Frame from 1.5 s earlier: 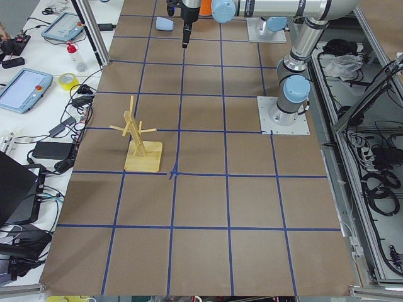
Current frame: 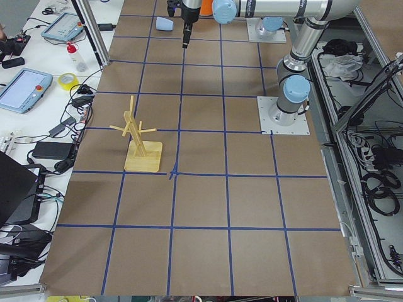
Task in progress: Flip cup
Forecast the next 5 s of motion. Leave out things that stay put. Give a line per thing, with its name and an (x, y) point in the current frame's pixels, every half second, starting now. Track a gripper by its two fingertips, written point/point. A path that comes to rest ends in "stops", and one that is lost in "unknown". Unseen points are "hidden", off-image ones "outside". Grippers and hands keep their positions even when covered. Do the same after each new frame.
light blue cup: (164, 24) (164, 24) (164, 24) (164, 24) (164, 24) (164, 24) (163, 24) (163, 25) (161, 29) (163, 45) (167, 57)
robot's right gripper: outside (174, 4)/outside (168, 16)/(171, 9) (166, 24)/(170, 16) (165, 27)/(169, 20) (164, 30)/(168, 23) (160, 30)/(163, 23) (157, 31)/(157, 23) (161, 42)/(156, 34) (170, 55)/(159, 48) (174, 64)/(161, 60)

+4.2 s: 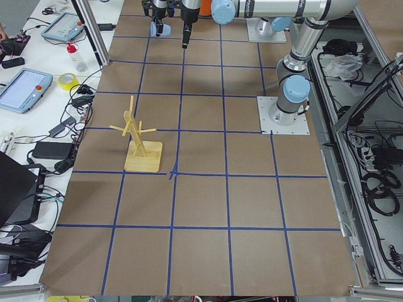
light blue cup: (161, 30) (165, 51) (168, 59) (171, 66) (174, 71) (173, 72) (173, 71) (173, 71) (173, 70) (173, 70) hidden
robot's left gripper: (185, 49)/(186, 36) (185, 49)/(187, 36) (185, 49)/(186, 37) (185, 49)/(186, 37) (185, 49)/(186, 37) (185, 49)/(186, 37) (184, 50)/(185, 38) (180, 56)/(181, 43) (173, 64)/(174, 49) (171, 67)/(171, 51) (170, 76)/(169, 61)
robot's right gripper: (163, 46)/(156, 37) (172, 59)/(160, 53) (176, 67)/(163, 64) (180, 73)/(168, 71) (181, 75)/(168, 73) (181, 74)/(167, 72) (179, 67)/(165, 62) (177, 55)/(165, 47) (179, 26)/(174, 17) outside outside

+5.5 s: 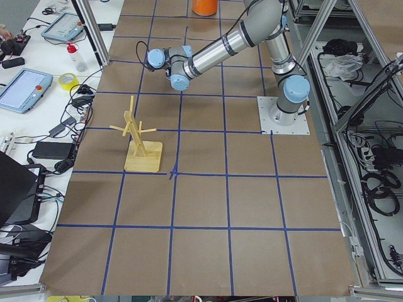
light blue cup: hidden hidden hidden (151, 79) (149, 92) (148, 101) (151, 101) (153, 101) stops
robot's left gripper: (172, 71)/(170, 58) (172, 63)/(171, 61) (166, 59)/(166, 58) (153, 75)/(153, 75) (149, 86)/(149, 85) (151, 97)/(152, 96) (155, 99)/(155, 98) (156, 96)/(157, 96) (155, 96)/(156, 93) (158, 77)/(163, 66) (176, 45)/(179, 34)

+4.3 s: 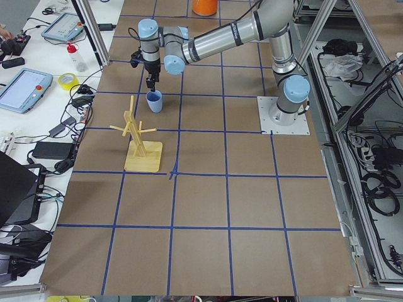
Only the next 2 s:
robot's left gripper: (154, 89)/(158, 80) (169, 56)/(172, 45) (186, 40)/(190, 29) (191, 41)/(194, 29) (191, 41)/(194, 30)

